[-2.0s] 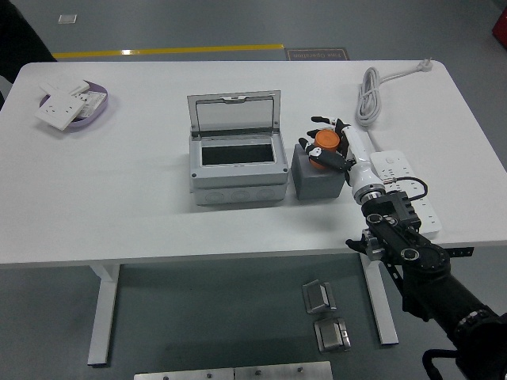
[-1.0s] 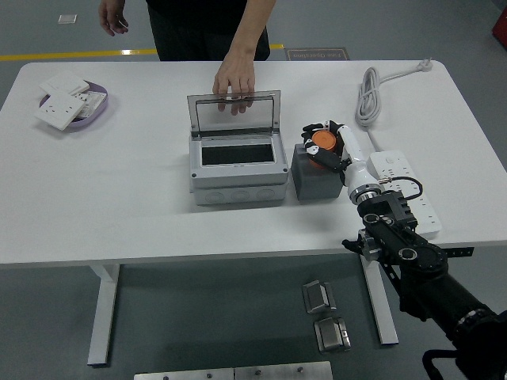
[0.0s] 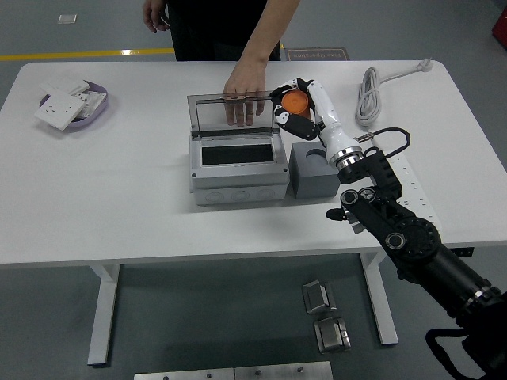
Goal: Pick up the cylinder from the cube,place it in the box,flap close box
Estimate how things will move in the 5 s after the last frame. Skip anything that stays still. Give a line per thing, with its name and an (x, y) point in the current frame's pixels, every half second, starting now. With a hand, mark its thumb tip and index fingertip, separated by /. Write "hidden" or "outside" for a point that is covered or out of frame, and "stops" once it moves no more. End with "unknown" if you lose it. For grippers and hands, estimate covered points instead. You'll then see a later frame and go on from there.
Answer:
orange cylinder: (297, 110) (247, 127) (254, 131) (253, 130) (250, 136) (251, 152) (250, 156) (243, 155) stops
white and black robot hand: (277, 109)/(272, 94) (227, 139)/(219, 127) (240, 154)/(228, 136) (238, 154)/(226, 136) (231, 152)/(219, 129) (205, 146)/(205, 123) (186, 123)/(186, 98) (223, 98)/(228, 76) (231, 109)/(234, 87) (212, 124)/(214, 101) (218, 132)/(219, 108)
human hand on the right: (224, 112)/(231, 125) (225, 108)/(231, 124) (225, 108)/(231, 124) (225, 108)/(231, 124) (225, 108)/(231, 124) (231, 104)/(237, 120) (251, 92)/(256, 105) (227, 108)/(232, 123) (221, 110)/(227, 127) (221, 107)/(227, 124) (220, 105)/(226, 120)

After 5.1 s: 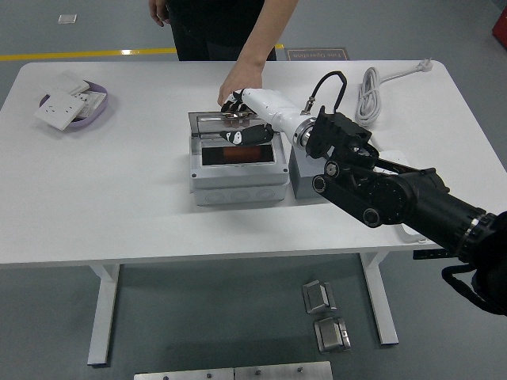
transparent box flap: (234, 123) (235, 126) (235, 129) (236, 131) (236, 136) (237, 149) stops
white and black robot hand: (220, 134)/(222, 109) (225, 141)/(226, 116) (230, 147)/(230, 122) (235, 151)/(233, 125) (238, 157)/(235, 130) (238, 156)/(239, 131) (269, 124)/(272, 101) (314, 94)/(318, 74) (361, 66)/(365, 48) (388, 57)/(395, 39) (394, 69)/(404, 50)
human hand on the right: (219, 104)/(226, 119) (219, 106)/(226, 120) (219, 108)/(227, 124) (217, 106)/(227, 126) (214, 102)/(227, 127) (190, 94)/(202, 117) (100, 70)/(105, 80) outside outside outside outside
human hand on the left: (170, 20)/(162, 26) (166, 22)/(158, 29) (160, 21)/(153, 28) (123, 14)/(118, 21) (76, 7)/(72, 14) (67, 10)/(63, 18) outside outside outside outside outside

